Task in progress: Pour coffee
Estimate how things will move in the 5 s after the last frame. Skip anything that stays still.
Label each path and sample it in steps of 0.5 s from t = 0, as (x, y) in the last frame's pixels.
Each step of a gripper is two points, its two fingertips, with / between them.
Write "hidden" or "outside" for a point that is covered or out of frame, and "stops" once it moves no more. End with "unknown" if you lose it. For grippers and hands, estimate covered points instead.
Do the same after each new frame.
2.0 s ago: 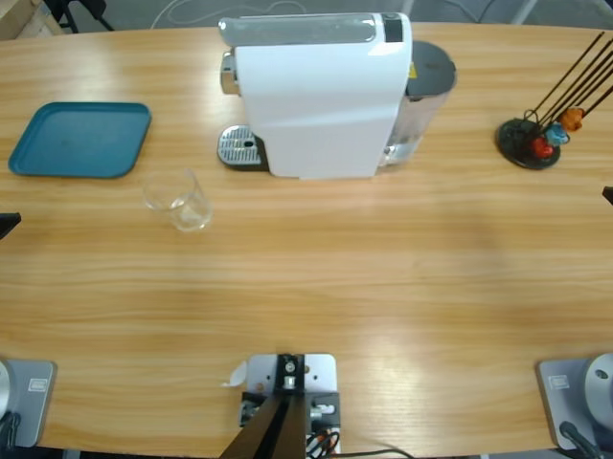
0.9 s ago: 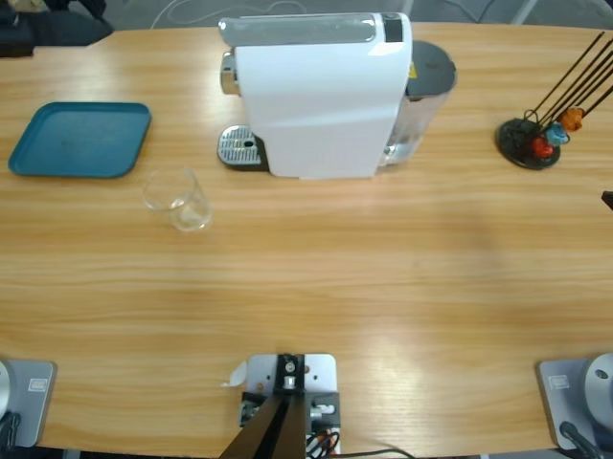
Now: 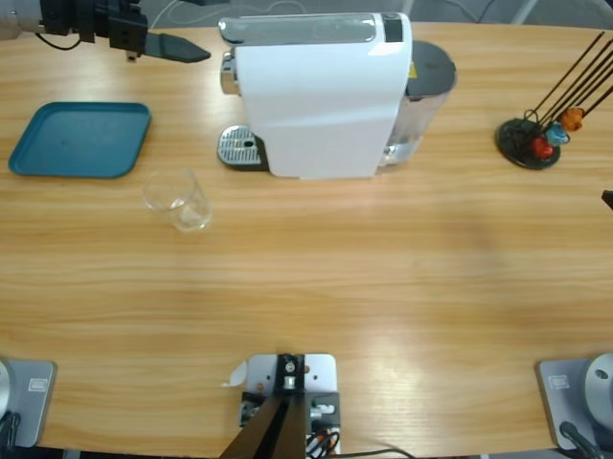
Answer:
silver coffee machine lid: (297, 30) (297, 30) (299, 29) (362, 16) stops
robot's left gripper: (184, 37)/outside (202, 6)/(202, 6) (203, 5)/(203, 5) outside outside (83, 49)/(121, 113) (67, 48)/(110, 103) (62, 49)/(106, 102) (63, 47)/(107, 101) (63, 45)/(107, 98) (64, 39)/(108, 93)
robot's right gripper: outside outside outside outside (599, 127)/outside (541, 130)/(596, 121) (594, 128)/outside (572, 125)/outside (563, 128)/(601, 134) (559, 131)/(588, 135) (566, 131)/(578, 132)

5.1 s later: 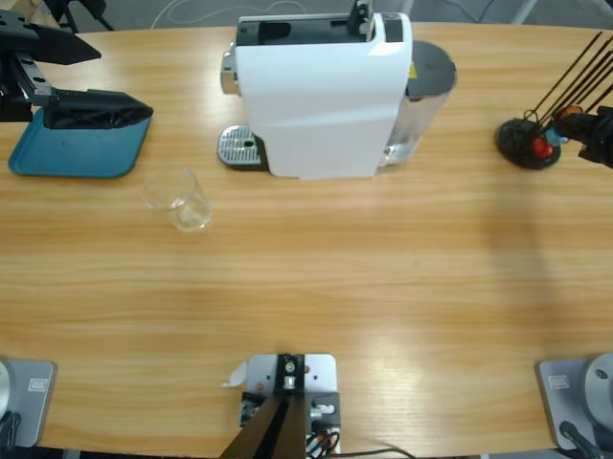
orange coffee capsule: (569, 118) (569, 117) (573, 111) (590, 89) (609, 73) hidden (458, 44) (304, 6) (266, 3) (269, 2) hidden
robot's left gripper: (64, 39)/(109, 93) (63, 35)/(108, 89) (70, 40)/(114, 95) (69, 44)/(114, 97) (70, 49)/(115, 102) (79, 56)/(126, 108) outside/(22, 69) outside outside outside outside
robot's right gripper: (568, 129)/(578, 130) (574, 132)/(574, 132) (578, 128)/(578, 128) (597, 113)/(597, 113) outside outside (494, 38)/(494, 38) outside outside outside outside

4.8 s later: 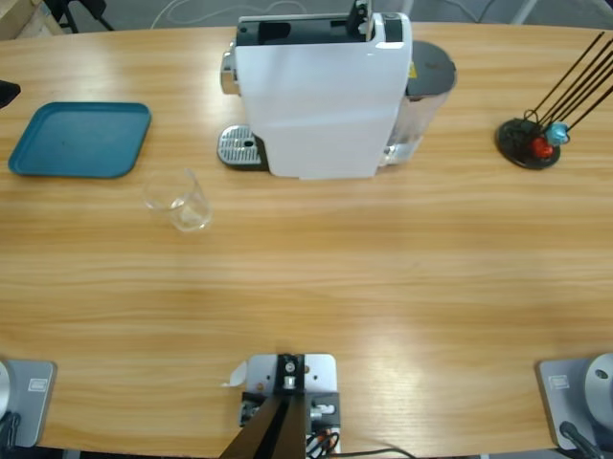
orange coffee capsule: hidden hidden hidden hidden (246, 3) (261, 7) (262, 21) hidden hidden hidden hidden
robot's right gripper: outside outside outside outside outside outside (286, 22)/(289, 16) (273, 50)/outside outside outside outside

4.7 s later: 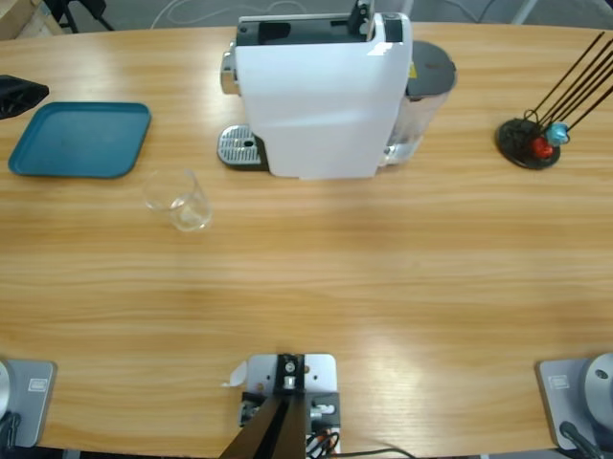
silver coffee machine lid: (362, 16) (360, 16) (354, 16) (347, 15) hidden (297, 30) stops
clear glass cup: (178, 200) (178, 200) (178, 200) (178, 200) (178, 200) (178, 200) (178, 200) (178, 200) (184, 197) (184, 194) (161, 181)
robot's left gripper: outside outside outside/(6, 99) outside/(3, 106) outside/(4, 115) outside/(11, 125) (33, 161)/(77, 203) (113, 191)/(155, 224) (150, 190)/(193, 215) (173, 192)/(173, 192) (147, 178)/(147, 178)
robot's right gripper: outside outside outside outside (247, 40)/(247, 40) (222, 19)/outside (511, 69)/(587, 34) (568, 191)/outside (559, 195)/outside (558, 195)/outside (554, 191)/outside

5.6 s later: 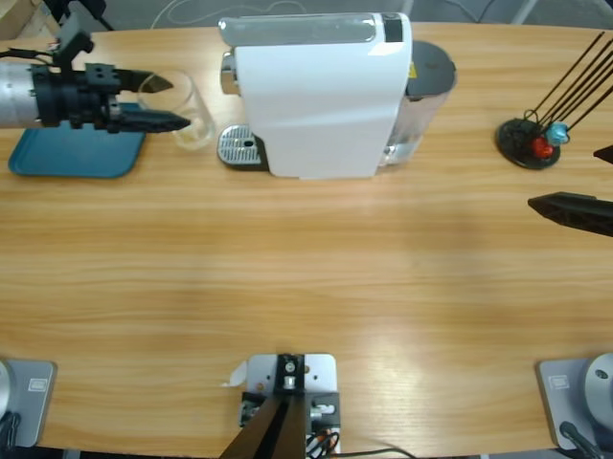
clear glass cup: (176, 108) (214, 127) (219, 125) (224, 123) (228, 122) stops
robot's left gripper: (155, 97)/(155, 97) (198, 116)/(198, 116) (211, 108)/(211, 108) (212, 107)/(212, 107) (213, 107)/(213, 107) (210, 89)/(222, 131) (207, 88)/(222, 131) (145, 83)/(162, 133) outside/(6, 185) (16, 130)/(45, 165) (44, 125)/(75, 158)
robot's right gripper: (556, 200)/outside (552, 201)/outside (552, 202)/outside (553, 202)/outside (553, 202)/outside (553, 202)/outside (555, 203)/outside (548, 190)/(611, 142) outside outside outside

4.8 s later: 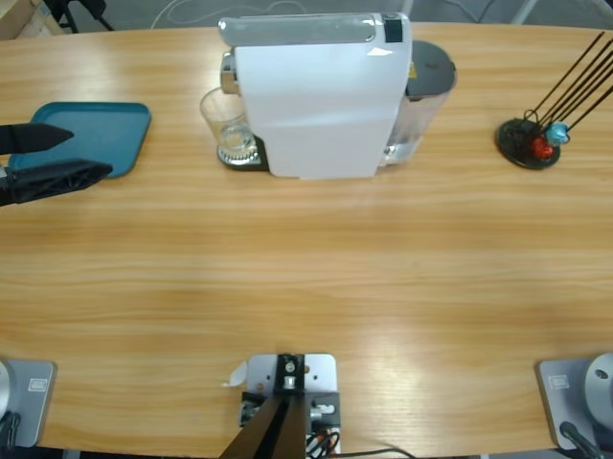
robot's left gripper: (38, 126)/(69, 160) (52, 123)/(84, 157) (60, 124)/(91, 159) (60, 125)/(92, 160) (64, 128)/(96, 163) (66, 131)/(98, 166) (67, 130)/(98, 165) (69, 131)/(100, 168) (82, 139)/(112, 177) (68, 139)/(97, 175) (29, 151)/(45, 189)
robot's right gripper: outside outside outside outside (400, 0)/(400, 0) (378, 19)/(427, 8) outside outside outside (611, 170)/outside (541, 149)/(608, 101)

